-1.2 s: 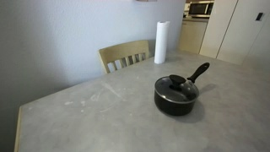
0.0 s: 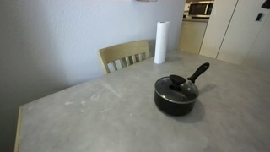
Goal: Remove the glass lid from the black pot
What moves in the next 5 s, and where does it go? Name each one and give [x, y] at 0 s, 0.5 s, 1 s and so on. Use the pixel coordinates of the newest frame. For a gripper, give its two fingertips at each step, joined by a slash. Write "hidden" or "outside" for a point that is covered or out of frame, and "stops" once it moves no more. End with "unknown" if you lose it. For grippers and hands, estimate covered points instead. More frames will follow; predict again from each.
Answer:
glass lid with black knob: [177, 88] [177, 88] [177, 88] [177, 88] [177, 88] [177, 88] [177, 88] [177, 88] [180, 86] [190, 76] [202, 63]
gripper: [265, 7]/outside [245, 18]/[255, 17] [239, 19]/[247, 19] [203, 44]/[201, 50] [190, 54]/[184, 61] [188, 69]/[181, 77] [182, 74]/[174, 82] [178, 79]/[171, 86] [178, 79]/[174, 83] [187, 67]/[183, 71] [199, 53]/[195, 57]

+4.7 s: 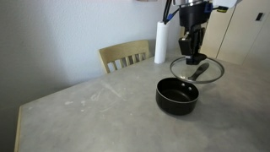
glass lid with black knob: [197, 69] [206, 57] [214, 51] [219, 49] [221, 55] [225, 64] [223, 70] [220, 74] [216, 79] stops
gripper: [193, 60]/[190, 64] [203, 49]/[200, 52] [212, 44]/[211, 47] [216, 41]/[216, 44] [220, 47]/[221, 50] [224, 56]/[225, 59] [221, 67]/[222, 70] [216, 71]/[217, 74] [214, 73]/[215, 76] [213, 73]/[214, 76] [213, 69]/[215, 75]

